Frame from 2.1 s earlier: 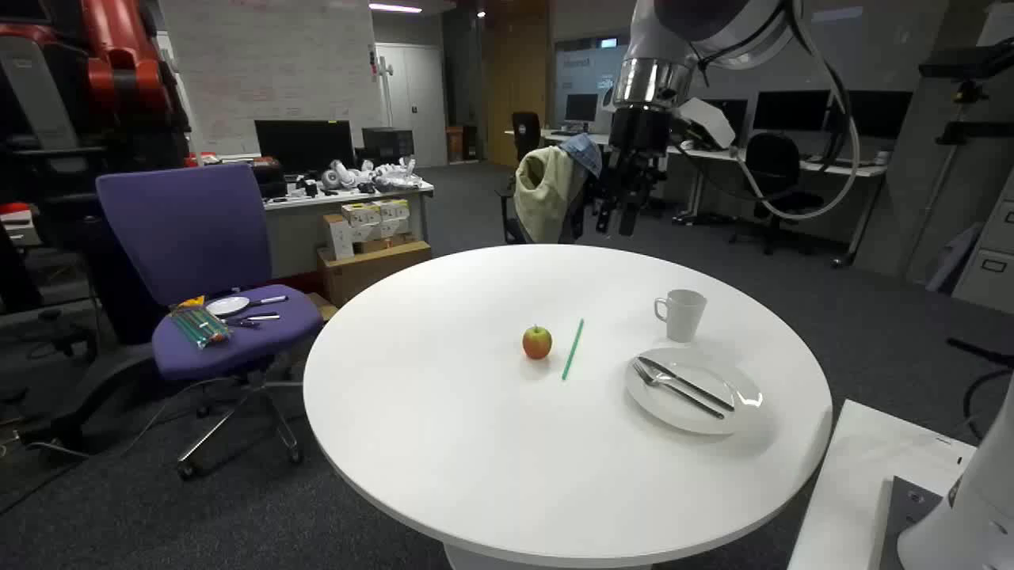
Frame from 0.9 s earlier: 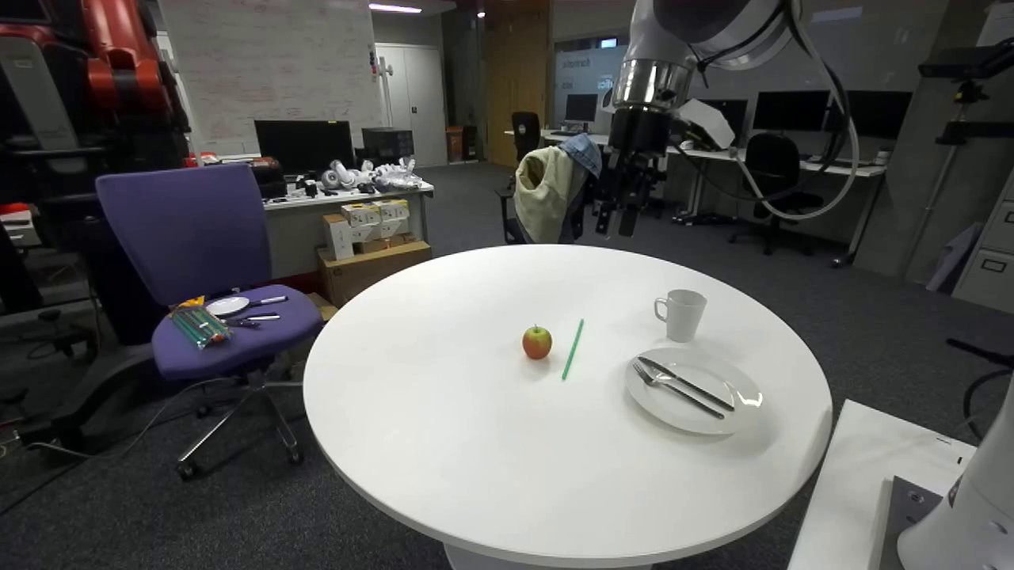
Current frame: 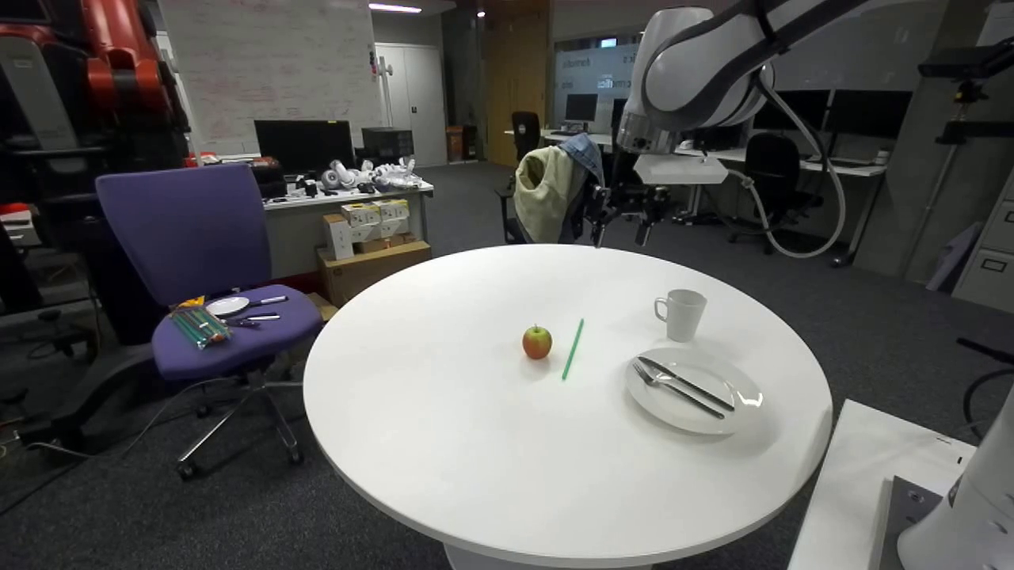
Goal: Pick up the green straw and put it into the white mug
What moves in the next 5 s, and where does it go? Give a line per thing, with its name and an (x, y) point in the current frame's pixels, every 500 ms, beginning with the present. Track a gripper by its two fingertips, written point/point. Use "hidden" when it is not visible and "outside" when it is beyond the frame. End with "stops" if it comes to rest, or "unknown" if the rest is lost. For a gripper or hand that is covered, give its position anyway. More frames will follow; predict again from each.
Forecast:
gripper: (637, 244)/(597, 246) (651, 243)/(607, 242) (650, 246)/(605, 243) (645, 263)/(602, 256) (630, 280)/(589, 272) (629, 285)/(589, 278) (631, 296)/(590, 290) (630, 321)/(591, 317) (614, 330)/(577, 323) (605, 336)/(569, 327) (601, 336)/(566, 328)

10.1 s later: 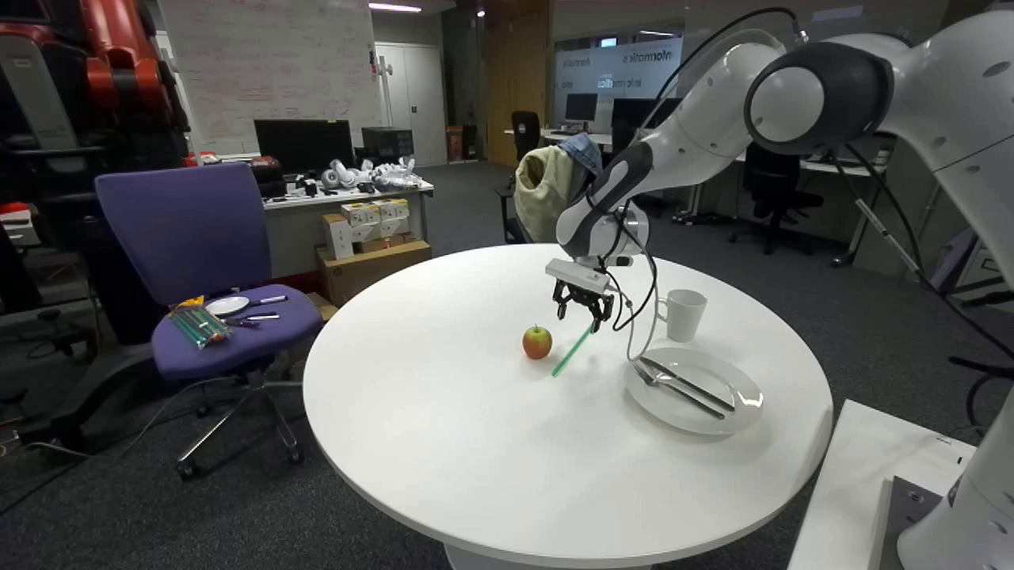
gripper: (593, 332)/(563, 319) (589, 329)/(567, 316) (590, 337)/(565, 325) (591, 341)/(567, 333) (590, 345)/(571, 339) (588, 345)/(574, 340) (586, 344)/(575, 341) (584, 344)/(578, 342) (582, 343)/(579, 342) stops

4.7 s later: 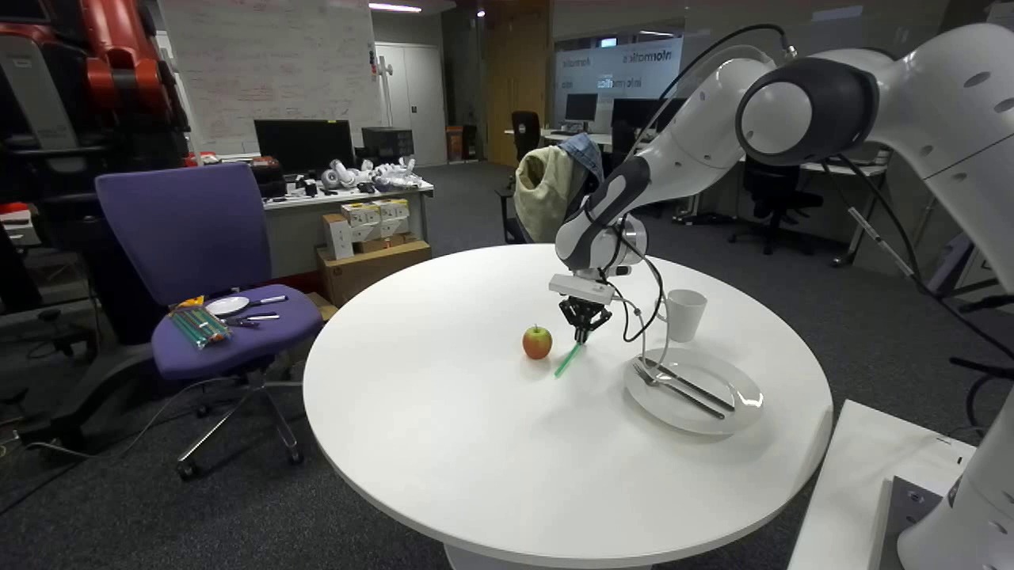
green straw: (577, 348) (580, 336) (583, 325) (590, 309) (607, 286) (622, 266) (634, 252) (648, 243) (664, 241) (680, 242) (688, 244)
gripper: (582, 342)/(580, 342) (588, 337)/(588, 337) (587, 326)/(587, 326) (591, 304)/(591, 304) (608, 279)/(607, 279) (623, 258)/(622, 258) (632, 242)/(632, 242) (647, 231)/(647, 231) (662, 226)/(661, 226) (678, 228)/(677, 229) (685, 228)/(685, 228)

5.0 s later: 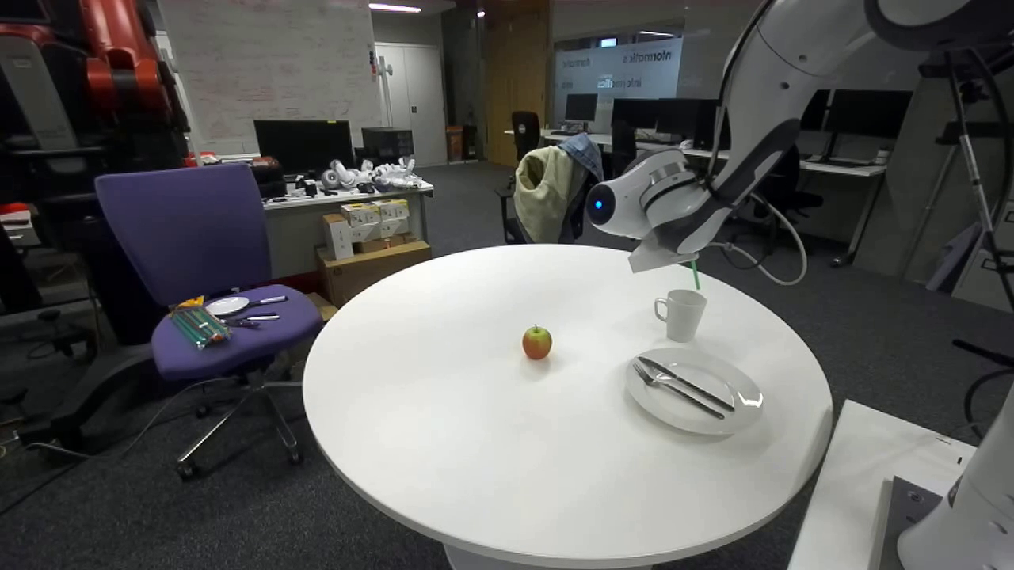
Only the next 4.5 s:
green straw: (688, 244) (680, 247) (673, 250) (672, 253) (675, 259) (675, 266) hidden (672, 275) hidden (678, 293)
gripper: (685, 228)/(685, 228) (674, 237)/(673, 237) (668, 239)/(667, 239) (669, 234)/(668, 234) (670, 241)/(669, 241) (668, 247)/(667, 248) (662, 259)/(661, 259) (665, 269)/(663, 269) (672, 265)/(651, 265) (656, 267)/(620, 263)

